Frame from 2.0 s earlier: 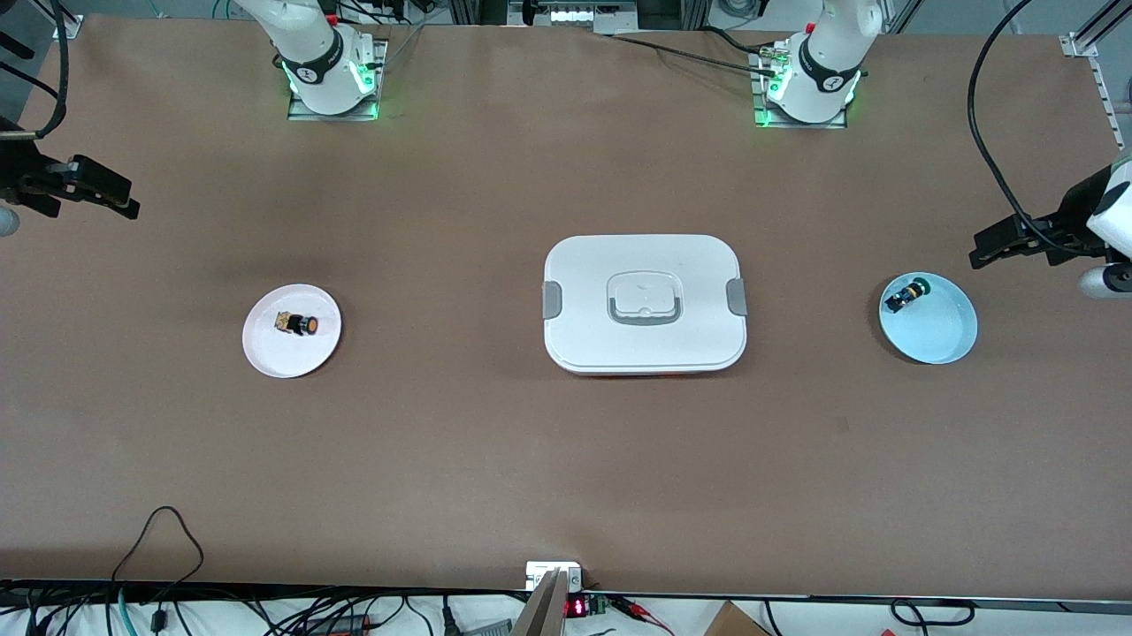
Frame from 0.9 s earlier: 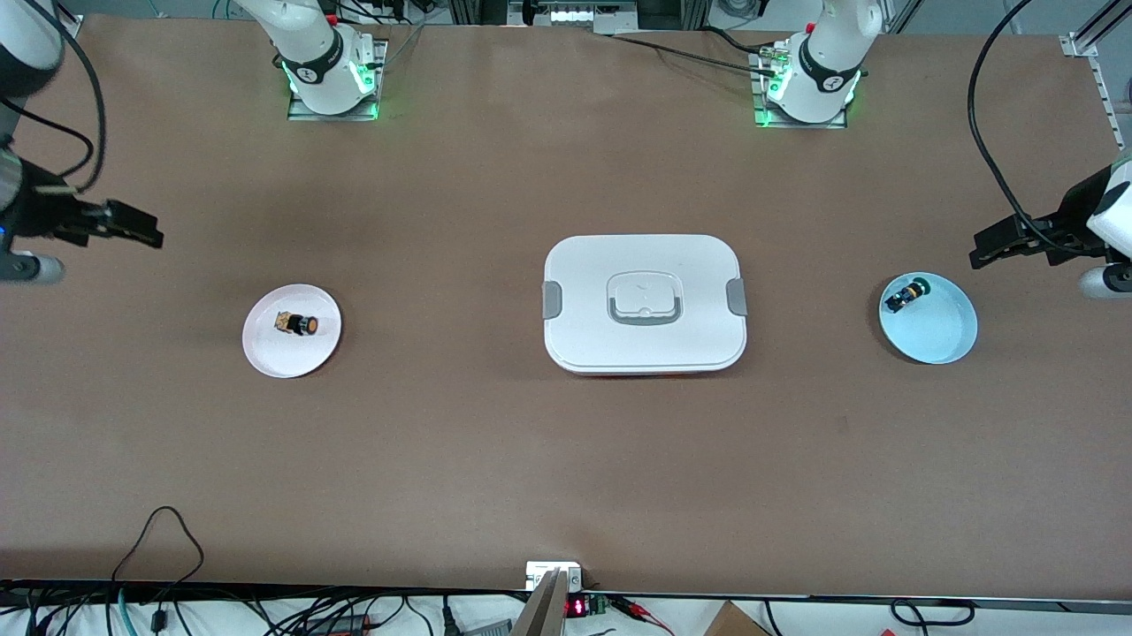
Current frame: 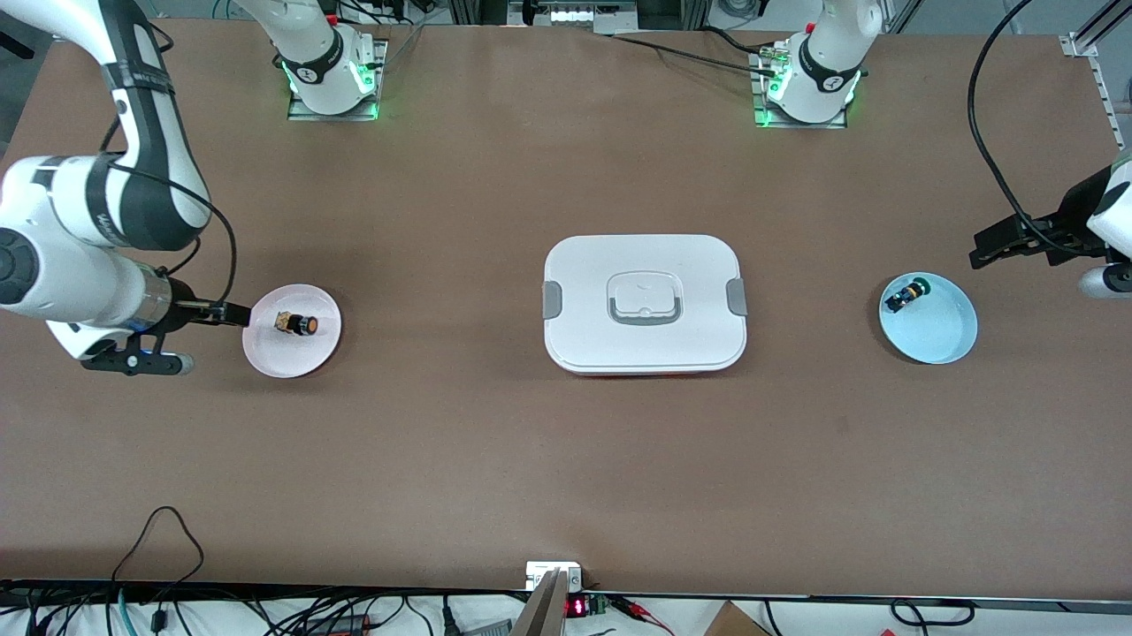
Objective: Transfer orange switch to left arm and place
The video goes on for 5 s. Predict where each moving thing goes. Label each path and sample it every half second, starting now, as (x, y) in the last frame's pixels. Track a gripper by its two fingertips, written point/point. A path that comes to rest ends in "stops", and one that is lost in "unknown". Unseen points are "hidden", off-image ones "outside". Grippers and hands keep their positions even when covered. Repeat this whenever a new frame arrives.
orange and black switch: (297, 323) (297, 323) (297, 323) (297, 323) (297, 323) (297, 324) (289, 328) (332, 303) (393, 283) (455, 265) (518, 247)
robot's left gripper: (974, 262)/(1045, 260) (974, 262)/(1045, 260) (974, 262)/(1045, 260) (974, 262)/(1045, 260) (971, 263)/(1042, 261) (968, 266)/(1038, 265) (967, 266)/(1038, 265) (969, 253)/(1041, 252) (930, 230)/(1001, 232) (825, 209)/(867, 223) (692, 213)/(694, 219)
robot's right gripper: (185, 315)/(240, 320) (229, 323)/(279, 326) (250, 319)/(297, 322) (261, 319)/(306, 322) (269, 319)/(313, 323) (280, 323)/(313, 325) (266, 332)/(304, 331) (304, 319)/(343, 303) (383, 293)/(408, 253) (465, 275)/(470, 222) (528, 270)/(527, 214)

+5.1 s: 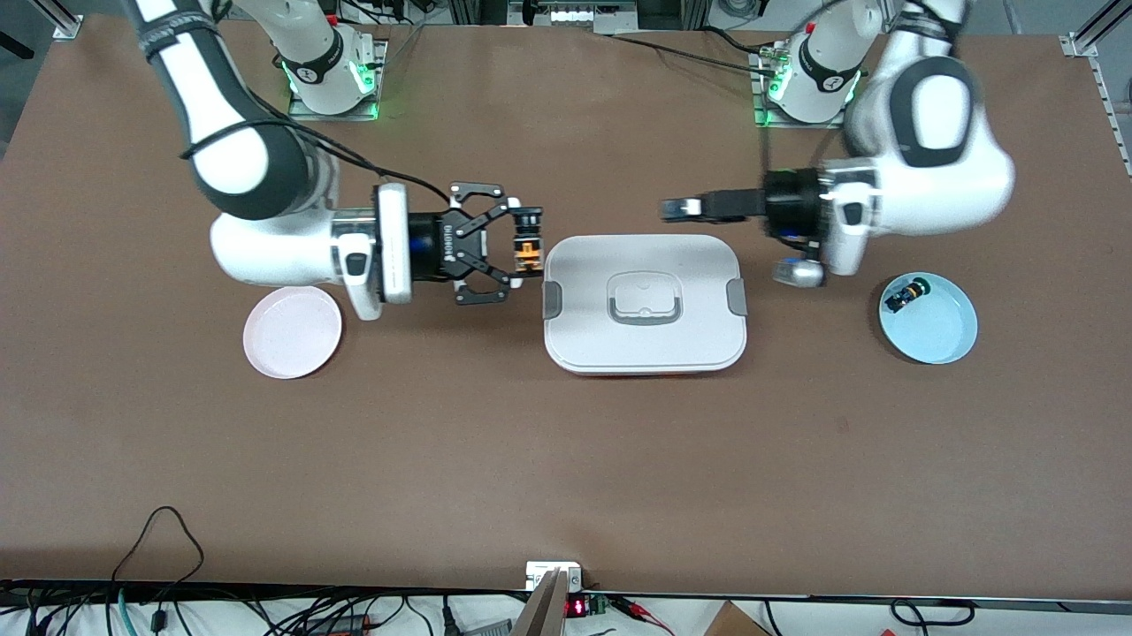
orange and black switch: (527, 244) (576, 234) (583, 234) (580, 236) (580, 234) (582, 228) (581, 224) (580, 224) (580, 223) (608, 234) (661, 255)
robot's left gripper: (657, 210)/(658, 214) (569, 197)/(571, 198) (578, 217)/(576, 213) (595, 236)/(586, 228) (598, 247)/(587, 238) (591, 255)/(581, 244) (579, 255)/(573, 246) (572, 252)/(569, 247) (572, 251)/(569, 247) (577, 253)/(579, 252) (641, 274)/(649, 276)
robot's right gripper: (544, 269)/(543, 213) (605, 250)/(606, 194) (598, 256)/(600, 200) (598, 255)/(600, 199) (593, 260)/(595, 204) (596, 252)/(598, 196) (595, 252)/(597, 196) (595, 251)/(597, 195) (594, 253)/(597, 179) (587, 257)/(591, 183) (532, 296)/(540, 227)

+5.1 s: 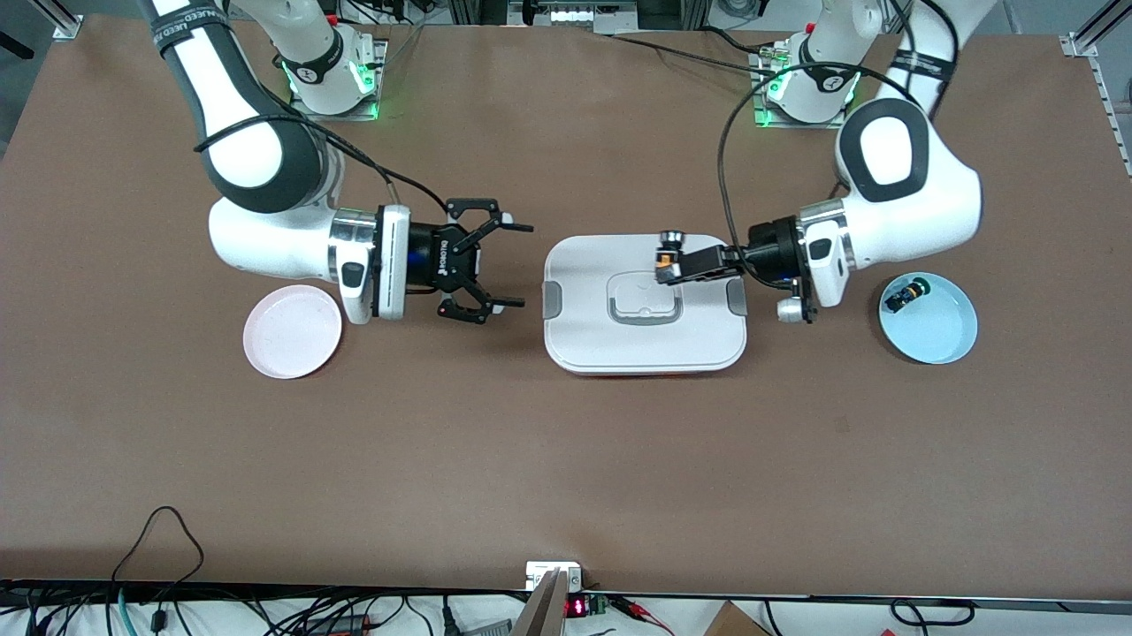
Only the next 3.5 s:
orange and black switch: (669, 258) (813, 284) (904, 304) (944, 323) (948, 333) stops
robot's left gripper: (655, 277)/(664, 279) (789, 301)/(807, 304) (901, 315)/(924, 316) (937, 338)/(959, 338) (937, 350)/(959, 349) (951, 356)/(999, 354) (952, 325)/(1015, 326) (944, 249)/(1015, 251)
robot's right gripper: (523, 299)/(531, 231) (443, 306)/(453, 250) (351, 283)/(387, 259) (230, 257)/(289, 254) (63, 254)/(138, 265) (50, 246)/(121, 256) (55, 231)/(126, 238) (43, 226)/(116, 233)

